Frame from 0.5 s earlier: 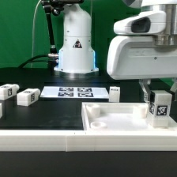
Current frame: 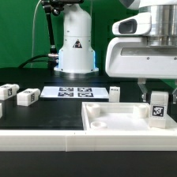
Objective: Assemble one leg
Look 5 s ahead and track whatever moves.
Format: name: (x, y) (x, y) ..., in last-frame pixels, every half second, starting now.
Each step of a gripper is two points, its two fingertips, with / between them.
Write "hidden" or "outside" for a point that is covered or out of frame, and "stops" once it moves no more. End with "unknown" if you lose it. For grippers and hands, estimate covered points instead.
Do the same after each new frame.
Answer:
gripper: (152, 102)/(168, 102) (153, 101)/(167, 103) (152, 100)/(167, 104) (143, 100)/(175, 104) (142, 102)/outside (147, 102)/outside (151, 102)/(172, 100) (156, 102)/(168, 101) (153, 101)/(169, 102) (152, 101)/(168, 103) (152, 101)/(166, 103)

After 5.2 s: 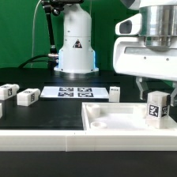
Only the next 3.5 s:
white table leg with tags: (158, 110) (158, 110) (158, 110) (157, 110) (155, 110) (155, 110) (155, 110) (150, 110)
white square tabletop: (125, 118) (125, 118) (125, 118) (124, 118) (121, 117) (121, 118) (123, 117) (120, 116)
gripper: (151, 100)/(167, 104) (143, 100)/outside (141, 103)/(175, 103) (144, 104)/(172, 101) (150, 103)/(164, 102) (151, 103)/(164, 102) (148, 102)/(164, 103) (142, 101)/(158, 104)

